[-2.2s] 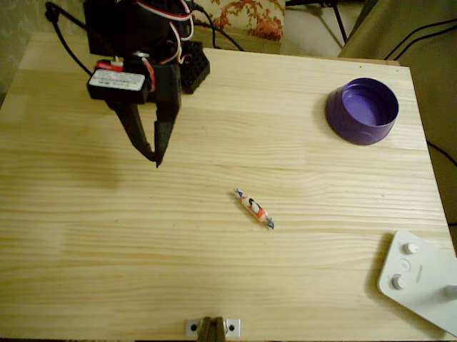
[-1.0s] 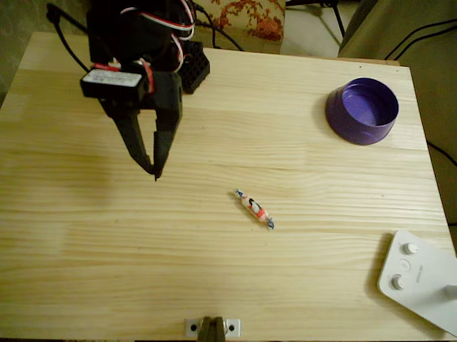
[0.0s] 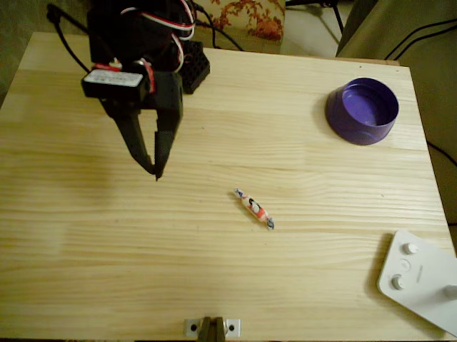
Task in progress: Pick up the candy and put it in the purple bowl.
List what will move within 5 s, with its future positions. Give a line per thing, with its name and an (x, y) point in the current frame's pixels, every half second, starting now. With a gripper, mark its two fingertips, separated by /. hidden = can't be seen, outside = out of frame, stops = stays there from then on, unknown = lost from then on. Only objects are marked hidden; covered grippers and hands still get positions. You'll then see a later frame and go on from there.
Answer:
gripper: (156, 178)/(156, 178) (156, 178)/(156, 178) (156, 175)/(156, 175) (183, 172)/(183, 172) (232, 184)/(232, 184) (269, 197)/(269, 197) (275, 202)/(275, 202) (264, 186)/(243, 200) (270, 180)/(231, 208) (274, 193)/(238, 221) (267, 201)/(233, 226)

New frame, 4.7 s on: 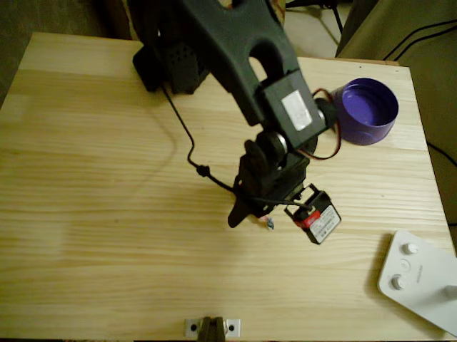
wrapped candy: (254, 209) (254, 209) (258, 205) (257, 205) hidden (287, 158) (346, 66) (413, 22) (404, 45) (388, 74) (380, 86)
gripper: (270, 196)/(235, 222) (267, 202)/(240, 221) (267, 202)/(255, 211) (262, 207)/(254, 214) (255, 209)/(248, 213) (264, 203)/(253, 208) (355, 75)/(345, 83) (439, 5)/(438, 13) (409, 50)/(409, 57) (390, 74)/(390, 80) (381, 87)/(381, 92)

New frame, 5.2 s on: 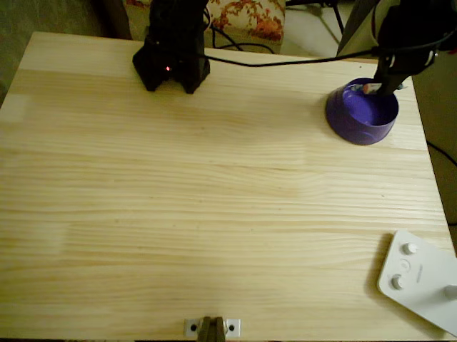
wrapped candy: (377, 88) (369, 103) (366, 109) stops
gripper: (381, 87)/(381, 93) (379, 86)/(380, 101) (389, 79)/(389, 81) (376, 76)/(376, 76) (248, 137)/(248, 137) (127, 145)/(127, 145) (123, 156)/(123, 156) (132, 165)/(132, 165) stops

